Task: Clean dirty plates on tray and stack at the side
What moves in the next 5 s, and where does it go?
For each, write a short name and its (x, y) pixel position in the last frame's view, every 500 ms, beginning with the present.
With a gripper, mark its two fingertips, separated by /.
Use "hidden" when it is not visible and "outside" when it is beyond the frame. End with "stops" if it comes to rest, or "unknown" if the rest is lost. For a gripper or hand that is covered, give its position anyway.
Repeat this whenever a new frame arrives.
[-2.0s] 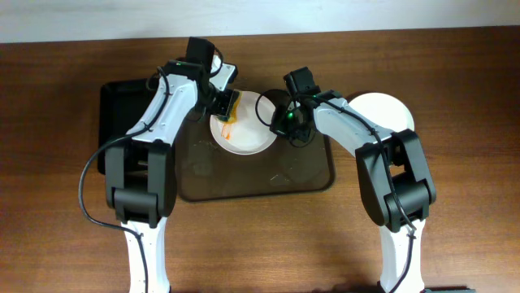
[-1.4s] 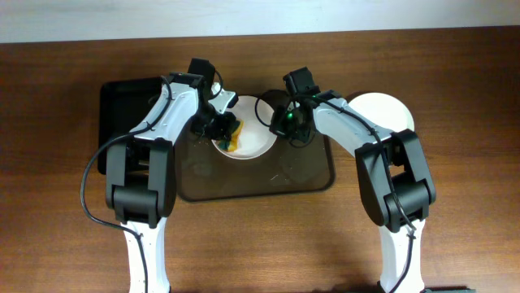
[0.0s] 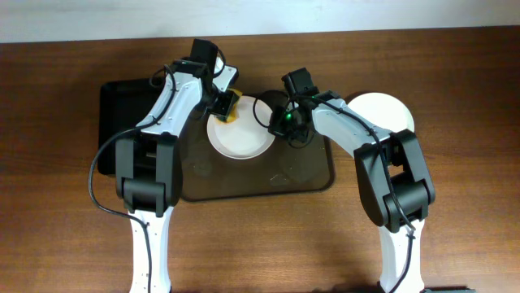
yellow and green sponge: (230, 106) (238, 112) (244, 117) (242, 116) (238, 115) (220, 111) (221, 104) (219, 98) (211, 101) (206, 104) (206, 104)
robot's left gripper: (227, 111)/(227, 111) (232, 146)/(232, 146) (241, 114)/(241, 114) (232, 149)/(232, 149) (241, 119)/(241, 119) (209, 127)/(209, 127) (243, 137)/(243, 137) (220, 101)/(220, 101) (209, 107)/(209, 107) stops
robot's right gripper: (273, 132)/(273, 132) (272, 133)/(272, 133) (274, 130)/(274, 130) (267, 135)/(267, 135) (272, 132)/(272, 132) (265, 134)/(265, 134) (267, 134)/(268, 134) (265, 128)/(269, 130) (294, 119)/(295, 120) (302, 110)/(303, 110) (299, 105)/(299, 105)

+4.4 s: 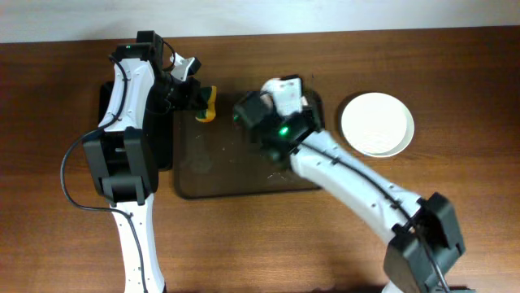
yellow and green sponge: (206, 104) (206, 104) (206, 104) (201, 102) (177, 111) (155, 130) stops
white plate: hidden hidden hidden (363, 116) (375, 123) stops
robot's left gripper: (207, 107)/(207, 107) (207, 106)/(207, 106) (207, 106)/(207, 106) (207, 106)/(207, 106) (151, 95)/(151, 95) (137, 133)/(172, 127) (100, 87)/(146, 78) stops
robot's right gripper: (308, 112)/(308, 112) (299, 105)/(299, 105) (321, 115)/(321, 115) (412, 131)/(412, 131) (377, 111)/(409, 129) (375, 112)/(408, 130) (398, 109)/(439, 126) (433, 179)/(487, 192) (412, 163)/(456, 174) (374, 174)/(413, 176) (369, 175)/(407, 176)

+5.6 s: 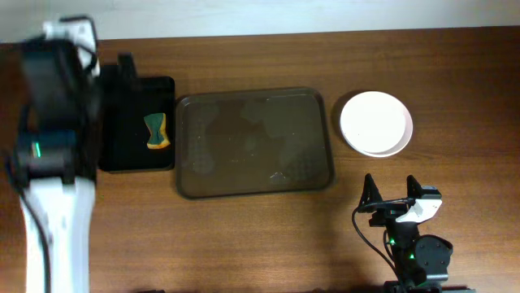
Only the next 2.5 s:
robot's left gripper: (70, 64)/(125, 56) (95, 178)/(142, 167) (109, 191)/(156, 186) stops

